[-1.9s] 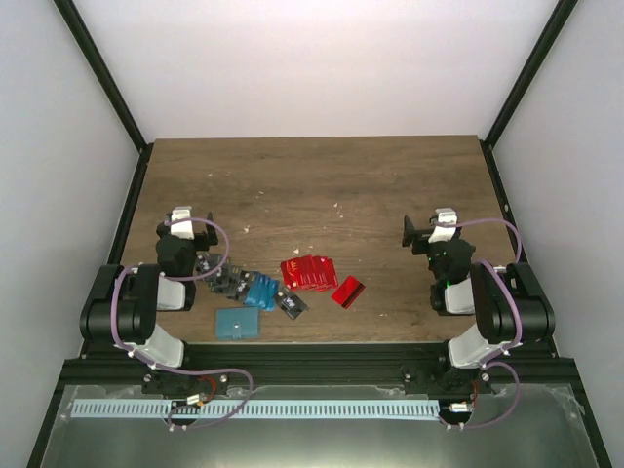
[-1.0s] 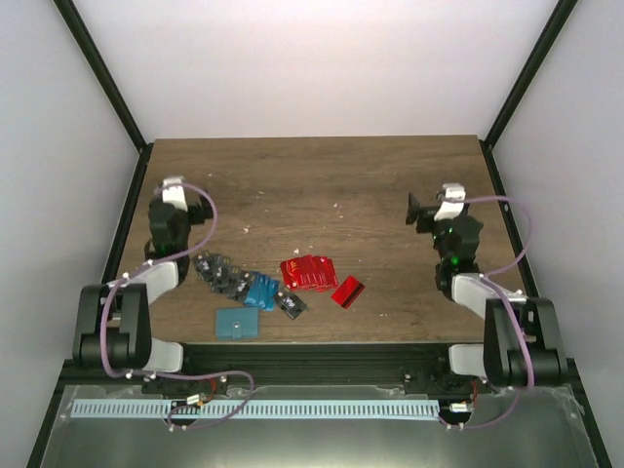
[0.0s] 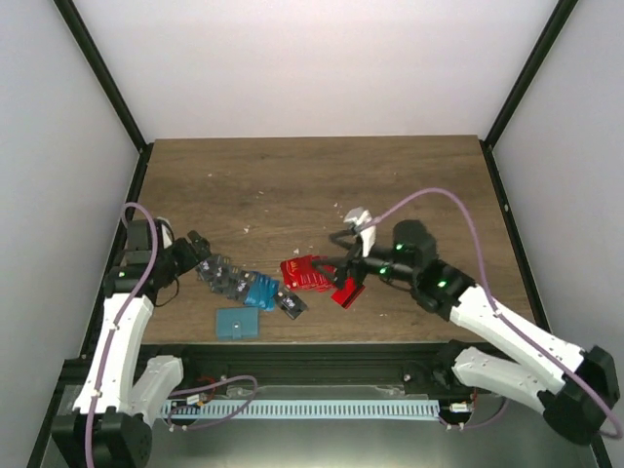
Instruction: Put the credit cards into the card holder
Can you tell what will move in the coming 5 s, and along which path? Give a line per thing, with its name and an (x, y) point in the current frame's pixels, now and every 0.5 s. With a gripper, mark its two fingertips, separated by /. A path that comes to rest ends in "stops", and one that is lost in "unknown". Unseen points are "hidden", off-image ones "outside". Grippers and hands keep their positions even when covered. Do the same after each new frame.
teal card holder: (237, 323) (235, 322) (234, 322) (232, 322) (232, 321) (231, 319) (235, 309) (264, 256) (300, 239) (327, 227) (328, 225)
robot's left gripper: (179, 263)/(208, 242) (166, 247)/(198, 230) (162, 249)/(194, 232) (164, 248)/(196, 231) (164, 248)/(197, 231) (164, 248)/(197, 231) (167, 248)/(199, 231) (225, 233)/(252, 223) (293, 224)/(313, 220) (320, 213)/(321, 212) (323, 208)/(324, 208)
robot's right gripper: (311, 263)/(329, 237) (258, 346)/(260, 307) (241, 343)/(239, 310) (240, 340)/(238, 306) (235, 333)/(237, 296) (236, 330)/(240, 302) (235, 321)/(241, 296) (269, 267)/(289, 249) (311, 242)/(336, 230) (316, 240)/(346, 227) (350, 226)/(376, 212)

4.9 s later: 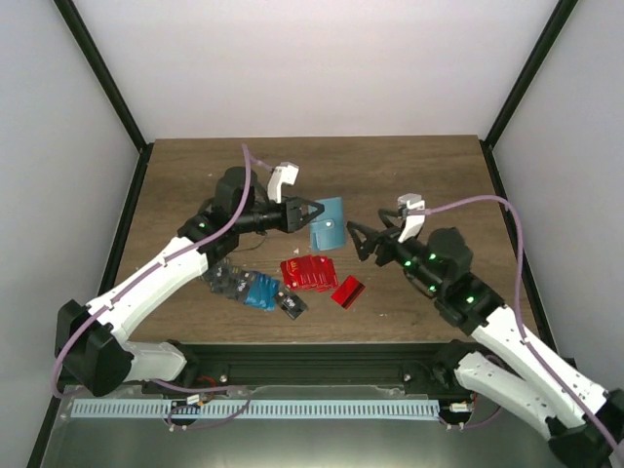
teal card holder: (327, 223) (333, 233) (335, 235) (338, 234) (351, 227) (368, 225) (375, 232) (359, 244) (355, 245) (358, 244) (364, 240)
robot's left gripper: (322, 208)/(323, 208) (328, 215)/(329, 216) (331, 217)/(331, 218) (331, 219)/(331, 220) (308, 197)/(332, 205) (275, 210)/(305, 215) (287, 225)/(317, 228) (324, 234)/(350, 242) (333, 238)/(359, 247) (334, 235)/(357, 243) (317, 228)/(341, 235)
robot's right gripper: (347, 224)/(378, 212) (342, 255)/(345, 241) (343, 262)/(340, 251) (341, 255)/(341, 253) (351, 241)/(353, 240) (362, 237)/(365, 237) (373, 249)/(375, 250) (355, 262)/(357, 262) stops

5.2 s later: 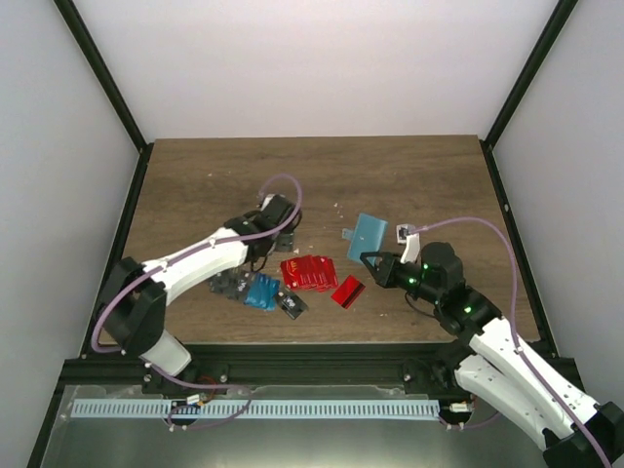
teal card holder: (367, 239) (363, 241) (360, 239) (360, 240) (359, 249) (358, 258) (361, 262) (364, 264) (368, 265) (372, 264) (374, 264)
robot's left gripper: (263, 232)/(288, 234) (295, 230)/(317, 234) (331, 239)/(344, 244) (343, 238)/(343, 239) (342, 248)/(342, 248) (342, 254)/(342, 254) (344, 260)/(344, 260) stops
robot's right gripper: (362, 255)/(364, 256) (359, 257)/(361, 258) (356, 255)/(358, 255) (356, 256)/(358, 256) (357, 266)/(359, 267) (361, 269)/(381, 278) (349, 253)/(381, 262) (354, 262)/(386, 267) (361, 263)/(387, 266) (380, 260)/(406, 264) (389, 259)/(415, 265)

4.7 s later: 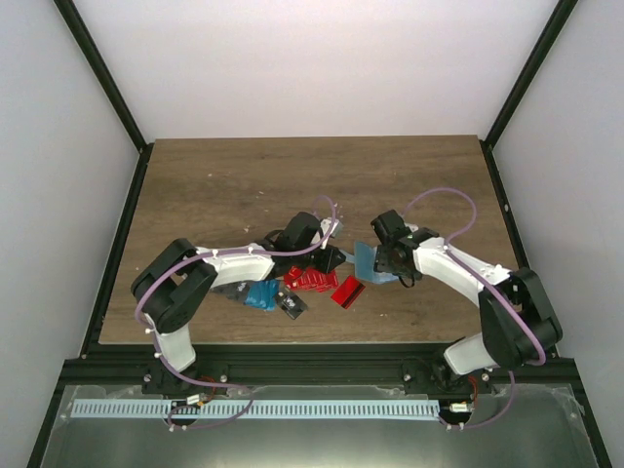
robot's left gripper: (344, 258)/(344, 258) (342, 261)/(342, 261) (343, 261)/(343, 261) (343, 261)/(343, 261) (343, 261)/(343, 261) (343, 261)/(343, 261) (343, 263)/(344, 264) (332, 259)/(345, 264) (298, 266)/(317, 271) (270, 283)/(292, 288) (278, 292)/(300, 300)
robot's right gripper: (384, 262)/(411, 267) (384, 253)/(409, 259) (358, 247)/(376, 253) (367, 260)/(388, 266) (369, 263)/(392, 269) (354, 259)/(375, 264) (347, 263)/(367, 268) (352, 251)/(374, 256) (355, 250)/(376, 254) (349, 266)/(368, 270) (349, 277)/(366, 281)

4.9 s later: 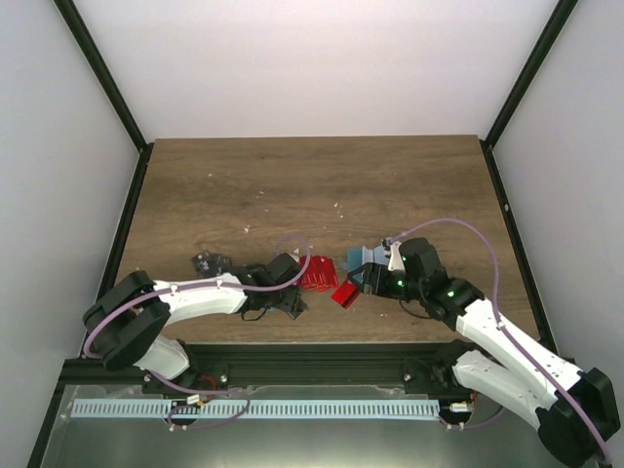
black credit card: (291, 303) (306, 328) (315, 343) (316, 343) (316, 343) (316, 343) (316, 334) (331, 279) (341, 241) (340, 233) (339, 227)
robot's left gripper: (277, 291)/(299, 298) (300, 312)/(320, 324) (310, 324)/(330, 338) (292, 325)/(309, 336) (290, 326)/(302, 333) (305, 329)/(313, 334) (301, 329)/(309, 334) (300, 265)/(318, 270) (316, 242)/(328, 245) (333, 240)/(338, 242) (337, 238)/(338, 238)
robot's right gripper: (349, 276)/(366, 279) (349, 286)/(367, 290) (354, 300)/(369, 308) (333, 348)/(349, 353) (318, 341)/(331, 348) (320, 342)/(328, 347) (320, 339)/(320, 339) (337, 282)/(337, 282) (352, 244)/(352, 244) (353, 233)/(353, 233) (350, 233)/(350, 233)

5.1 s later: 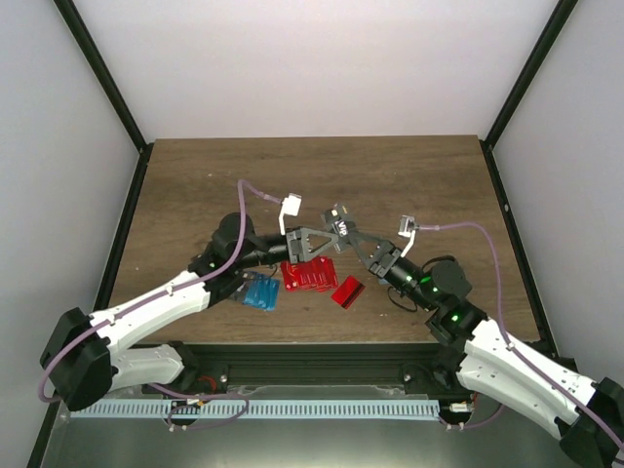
teal card holder: hidden (393, 261) (394, 262) (391, 264) (377, 264) (374, 264) (378, 265) (382, 265) (380, 266) (377, 267) (369, 267)
black credit card: (338, 226) (328, 245) (319, 254) (315, 254) (327, 232) (356, 223) (373, 232) (382, 244) (381, 247) (380, 251) (369, 250)
robot's left gripper: (338, 238)/(338, 238) (328, 250)/(328, 250) (316, 265)/(316, 265) (312, 266)/(312, 266) (322, 245)/(322, 245) (357, 220)/(357, 220) (376, 239)/(376, 239) (385, 245)/(385, 245) (376, 255)/(376, 255) (374, 256)/(374, 256) (366, 256)/(366, 256)
robot's right gripper: (351, 233)/(351, 233) (364, 239)/(381, 251) (384, 255)/(410, 271) (363, 250)/(382, 259) (353, 259)/(368, 266) (352, 263)/(366, 269) (352, 263)/(366, 269) (357, 254)/(373, 259) (387, 246)/(409, 255) (389, 261)/(410, 271) (390, 260)/(404, 268)

